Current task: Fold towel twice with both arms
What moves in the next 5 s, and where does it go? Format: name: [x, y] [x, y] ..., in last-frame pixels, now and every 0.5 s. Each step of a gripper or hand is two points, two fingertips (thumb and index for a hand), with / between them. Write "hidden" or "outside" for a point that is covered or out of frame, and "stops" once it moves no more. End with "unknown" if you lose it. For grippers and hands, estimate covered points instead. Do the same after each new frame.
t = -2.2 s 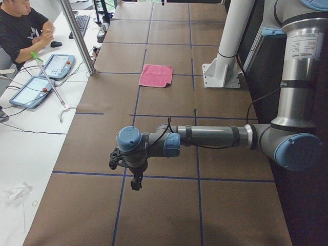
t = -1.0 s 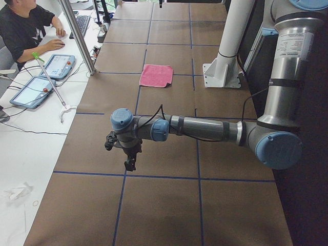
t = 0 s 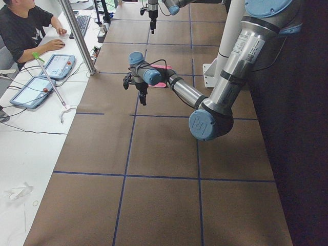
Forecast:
hand on the right: [58, 33]/[63, 34] [65, 29]/[70, 30] [71, 25]/[77, 25] [77, 22]/[84, 20] stops
robot's left gripper: [144, 106]/[145, 96] [157, 91]/[154, 82] [165, 84]/[160, 76] [170, 81]/[165, 74] [172, 84]/[167, 77] [171, 87]/[166, 81] [171, 89]/[165, 82] [169, 87]/[165, 82] [168, 87]/[166, 84] stops
robot's right gripper: [153, 33]/[154, 29] [156, 44]/[159, 40] [158, 52]/[163, 47] [162, 58]/[168, 53] [163, 64]/[168, 58] [163, 65]/[169, 60] stops

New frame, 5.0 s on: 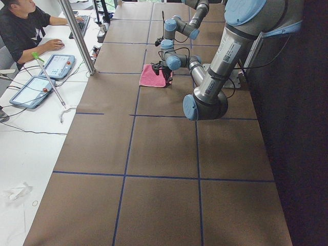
hand on the left: [59, 40]/[64, 44] [48, 34]/[52, 38] [30, 29]/[33, 32] [23, 27]/[26, 30] [17, 24]/[20, 28] [11, 22]/[15, 25] [7, 17]/[11, 21] outside outside outside outside
hand on the right: [77, 22]/[83, 19] [69, 25]/[74, 23] [53, 28]/[56, 26] outside outside outside outside outside outside outside outside
robot's left gripper: [167, 85]/[167, 85] [167, 85]/[167, 85] [167, 85]/[167, 85] [167, 85]/[167, 85] [166, 85]/[166, 85] [166, 84]/[166, 84] [167, 79]/[167, 79] [170, 79]/[170, 79] stops
robot's right gripper: [165, 66]/[170, 61] [167, 69]/[172, 63] [167, 69]/[172, 64] [168, 69]/[170, 67] [169, 68]/[170, 68] [170, 67]/[170, 67] [169, 65]/[169, 65] [172, 63]/[172, 63] [175, 61]/[175, 61] stops

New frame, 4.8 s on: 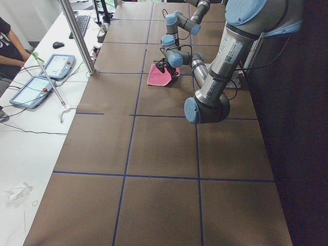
pink and grey towel: [162, 74] [161, 74] [159, 75] [158, 75] [157, 75] stops
robot's left gripper: [173, 79]/[173, 79] [170, 79]/[169, 79] [164, 80]/[164, 80] [161, 80]/[161, 80] [157, 80]/[157, 80] [155, 80]/[155, 80] [154, 80]/[154, 80] [152, 81]/[152, 81] [150, 81]/[149, 80] [148, 83]/[142, 77] [142, 83]/[136, 74]
robot's right gripper: [176, 62]/[176, 62] [172, 61]/[172, 61] [169, 61]/[169, 60] [166, 62]/[166, 62] [163, 61]/[163, 61] [162, 62]/[162, 61] [160, 62]/[160, 62] [158, 62]/[159, 62] [157, 61]/[157, 61] [150, 60]/[155, 57] [141, 52]/[148, 49]

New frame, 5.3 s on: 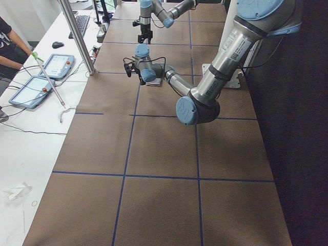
robot's left gripper: [142, 85]/[138, 74] [144, 85]/[142, 74] [151, 87]/[148, 77] [156, 89]/[152, 79] [159, 89]/[156, 80] [160, 90]/[157, 80] [161, 89]/[158, 79] [161, 88]/[159, 80] [161, 87]/[159, 83] [160, 85]/[160, 84] [160, 83]/[160, 83]
robot's right gripper: [142, 48]/[149, 45] [146, 40]/[151, 37] [144, 27]/[146, 23] [143, 15]/[144, 10] [147, 9]/[147, 4] [149, 7]/[150, 2] [152, 4]/outside stops

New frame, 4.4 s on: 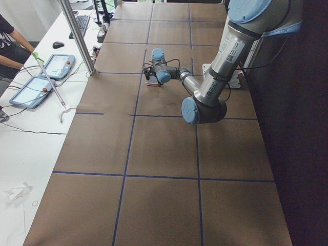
pink and grey towel: [155, 75] [155, 74] [155, 73] [155, 71] [156, 70] stops
robot's left gripper: [160, 86]/[160, 84] [160, 84]/[160, 84] [159, 76]/[159, 76] [158, 71]/[158, 71] [160, 67]/[160, 67] [160, 62]/[160, 62] [161, 61]/[162, 60] [157, 63]/[162, 58] [147, 70]/[154, 63] [137, 86]/[142, 76] [128, 107]/[132, 95]

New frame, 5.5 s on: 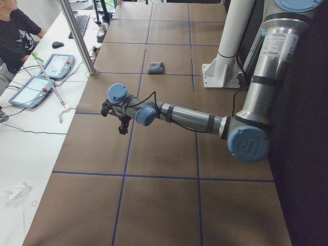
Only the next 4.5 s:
hand on the left: outside outside outside outside outside [3, 11]/[7, 7] [2, 10]/[6, 5] [1, 7]/[4, 1] [10, 12]/[12, 8] [19, 19]/[22, 16]
robot's left gripper: [128, 133]/[133, 119] [139, 167]/[144, 150] [147, 185]/[150, 167] [148, 183]/[151, 165] [150, 184]/[154, 165] [152, 188]/[156, 168] [151, 190]/[155, 171] [149, 191]/[153, 171] [147, 196]/[151, 176] [144, 199]/[149, 179]
robot's right gripper: [148, 5]/[148, 0] [150, 6]/[150, 1] [155, 6]/[155, 2] [155, 6]/[156, 2] [157, 6]/[158, 2] [163, 6]/[164, 2] [165, 5]/[165, 0] [163, 3]/outside stops

